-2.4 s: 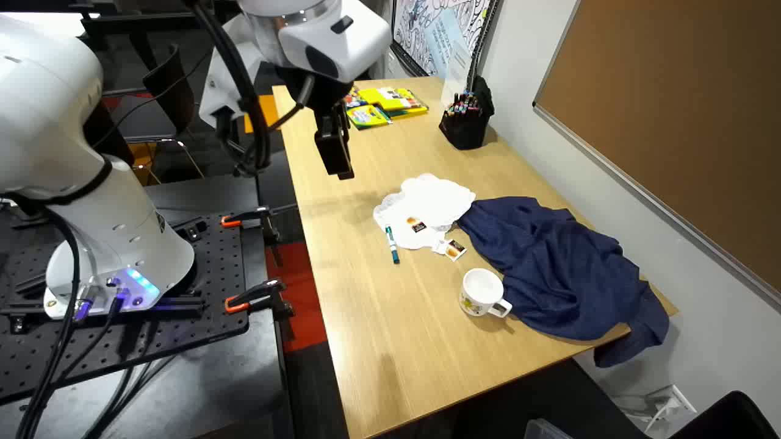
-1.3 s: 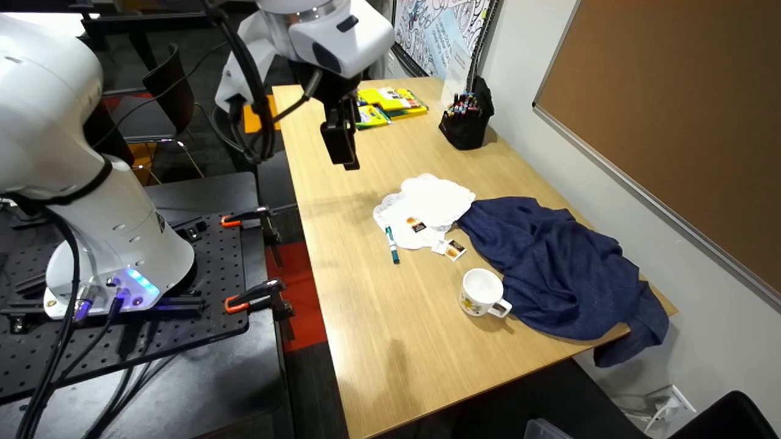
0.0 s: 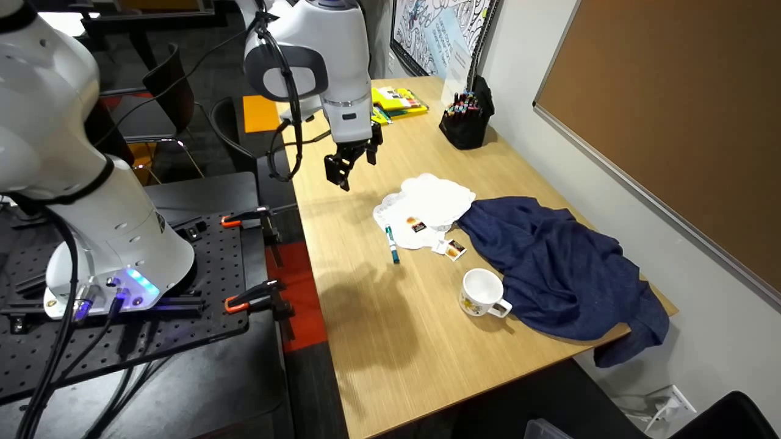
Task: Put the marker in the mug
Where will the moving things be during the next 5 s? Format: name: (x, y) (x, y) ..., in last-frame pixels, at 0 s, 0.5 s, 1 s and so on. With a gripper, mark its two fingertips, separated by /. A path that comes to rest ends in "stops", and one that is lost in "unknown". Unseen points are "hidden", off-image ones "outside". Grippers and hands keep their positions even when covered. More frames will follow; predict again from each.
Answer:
gripper: (348, 189)/(371, 164) (348, 189)/(372, 164) (356, 186)/(378, 160) (351, 206)/(377, 186) (358, 213)/(386, 198) (365, 228)/(393, 216) (368, 235)/(397, 224) (373, 239)/(401, 228) (378, 243)/(401, 235) (380, 245)/(400, 239) (388, 244)/(394, 243)

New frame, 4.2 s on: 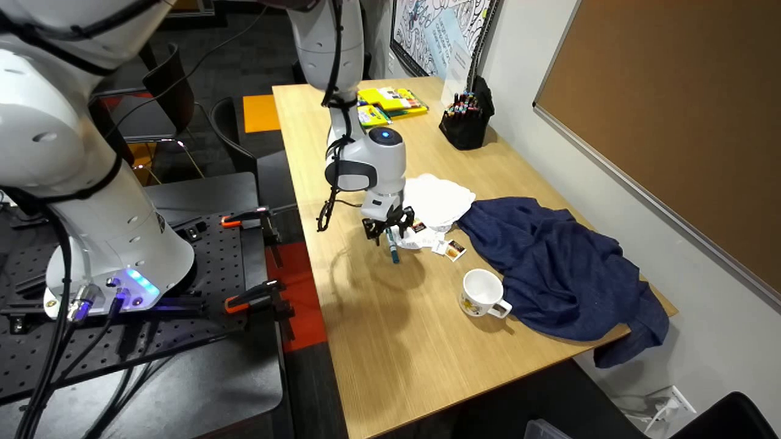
teal and white marker: (392, 245) (392, 245) (393, 245) (394, 234) (397, 224) (407, 238) (413, 244) (427, 247) (447, 249) (465, 251) (473, 246)
gripper: (379, 244)/(401, 236) (383, 245)/(398, 241) (389, 244)/(395, 242) (390, 231)/(396, 229) (392, 224)/(399, 222) (406, 243)/(413, 240) (405, 245)/(412, 241) (422, 247)/(428, 243) (444, 251)/(450, 245) (464, 258)/(468, 251) (467, 252)/(471, 245)

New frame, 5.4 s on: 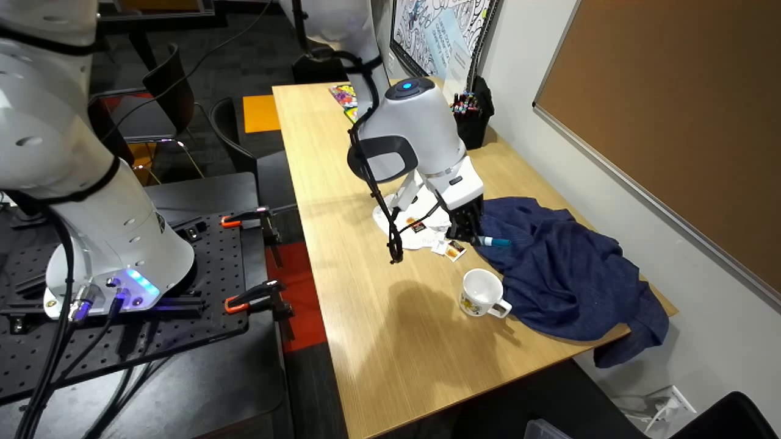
teal and white marker: (478, 240) (499, 247) (491, 252) (490, 257) (513, 270) (525, 278) (525, 288) (532, 289) (533, 279) (517, 261) (497, 275)
gripper: (476, 244)/(479, 237) (497, 251)/(497, 244) (492, 259)/(491, 251) (489, 262)/(488, 254) (513, 277)/(512, 270) (522, 281)/(522, 274) (522, 291)/(524, 285) (530, 294)/(531, 288) (536, 283)/(538, 278) (517, 258)/(518, 252) (513, 266)/(514, 260)

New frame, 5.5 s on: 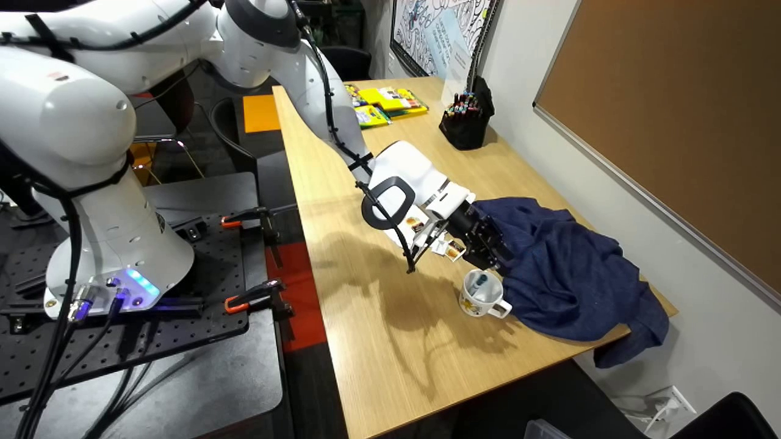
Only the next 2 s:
gripper: (508, 271)/(512, 257) (509, 272)/(517, 245) (535, 226)/(536, 199) (540, 195)/(535, 166) (526, 193)/(518, 161)

